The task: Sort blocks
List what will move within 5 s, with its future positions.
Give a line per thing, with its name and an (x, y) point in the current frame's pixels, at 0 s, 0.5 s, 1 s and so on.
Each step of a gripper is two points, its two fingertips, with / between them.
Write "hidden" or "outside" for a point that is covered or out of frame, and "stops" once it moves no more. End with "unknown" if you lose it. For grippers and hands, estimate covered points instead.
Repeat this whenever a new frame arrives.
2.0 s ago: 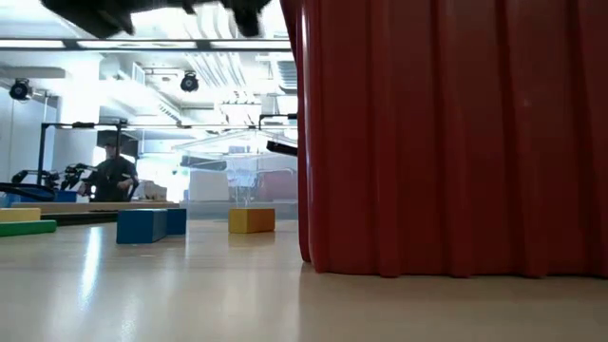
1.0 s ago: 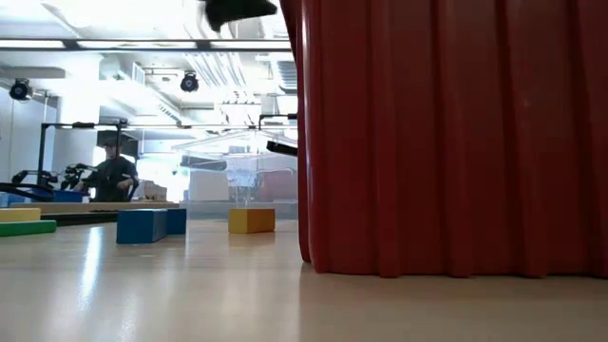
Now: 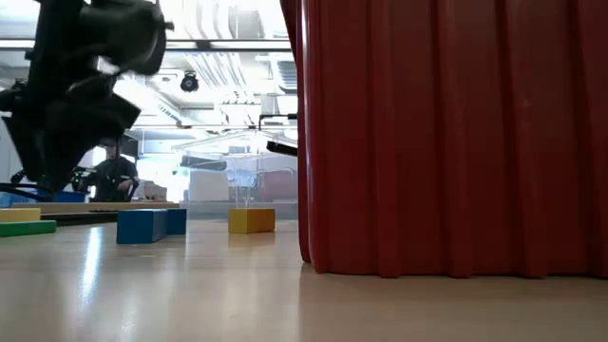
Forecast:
flat green block: (21, 228) (21, 228) (21, 228) (21, 228) (21, 228) (21, 228) (21, 228) (22, 228) (45, 225) (135, 181) (220, 62)
black robot gripper: (53, 198)/(38, 188) (21, 214)/(2, 199) (16, 215)/(1, 201) (25, 215)/(13, 203) (34, 215)/(25, 205) (47, 215)/(39, 207) (59, 222)/(40, 214) (39, 234)/(17, 225) (59, 228)/(45, 222) (155, 171)/(143, 170) (213, 63)/(203, 66)

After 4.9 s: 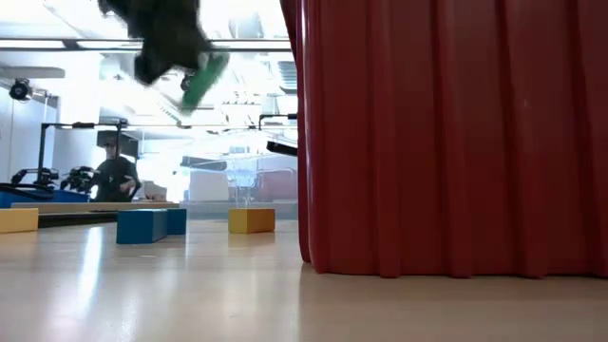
flat green block: (204, 82) (268, 3) hidden hidden hidden hidden hidden hidden hidden hidden hidden
black robot gripper: (213, 63)/(203, 66) outside outside outside (108, 84)/(91, 75) (0, 139)/(0, 125) outside outside outside (51, 199)/(48, 192) outside

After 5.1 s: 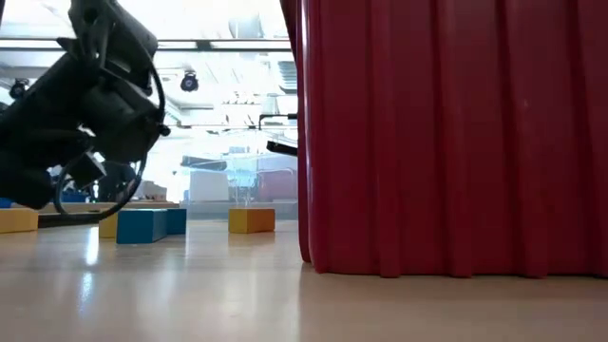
black robot gripper: outside outside outside (34, 198)/(37, 189) (31, 207)/(33, 199) (29, 217)/(29, 209) (23, 206)/(22, 200) (13, 201)/(12, 194) (17, 220)/(18, 212) (18, 226)/(19, 218) (8, 217)/(9, 209)

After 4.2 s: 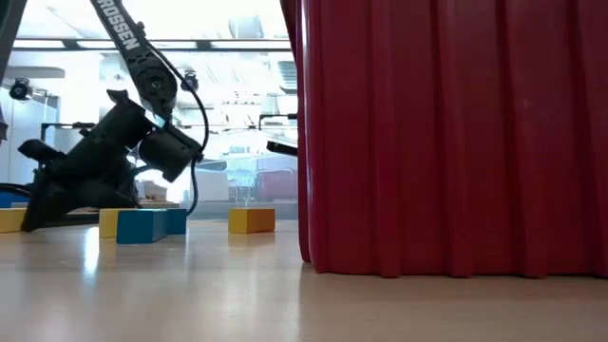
yellow rectangular block: (121, 223) (121, 223) (121, 223) (132, 223) (150, 224) (168, 224) (172, 224) stops
blue rectangular block: (142, 226) (142, 226) (142, 226) (154, 227) (175, 228) (197, 229) (208, 230) (219, 231) stops
blue rectangular block: (170, 221) (170, 221) (170, 221) (183, 222) (206, 222) (228, 222) hidden hidden hidden hidden hidden
black robot gripper: (24, 232)/(26, 223) (14, 222)/(15, 214) (4, 213)/(4, 205) (37, 208)/(36, 202) (98, 207)/(95, 203) (160, 206)/(155, 203) outside outside outside outside outside

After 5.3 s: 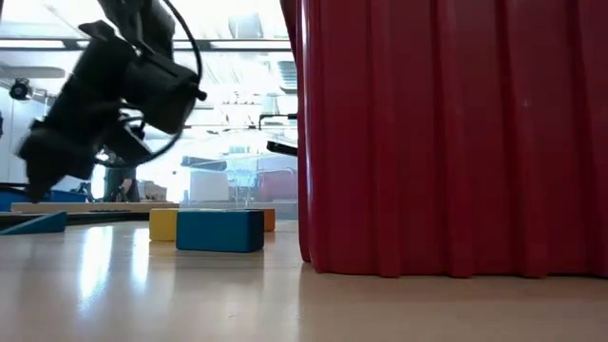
blue triangular block: (40, 225) (38, 226) (36, 226) (84, 203) (167, 113) (237, 6) hidden hidden hidden hidden hidden
black robot gripper: (35, 203)/(30, 197) (42, 217)/(34, 210) (50, 230)/(38, 223) (97, 203)/(86, 198) (132, 181)/(121, 178) outside outside outside outside outside outside

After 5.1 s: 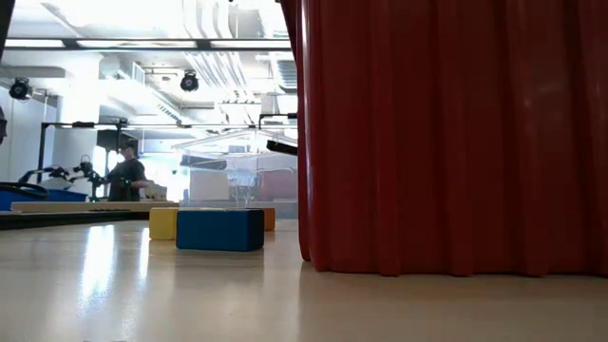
black robot gripper: outside outside outside outside outside outside outside (235, 53)/(242, 77) (201, 116)/(219, 140) (225, 197)/(249, 201) (215, 244)/(234, 229)

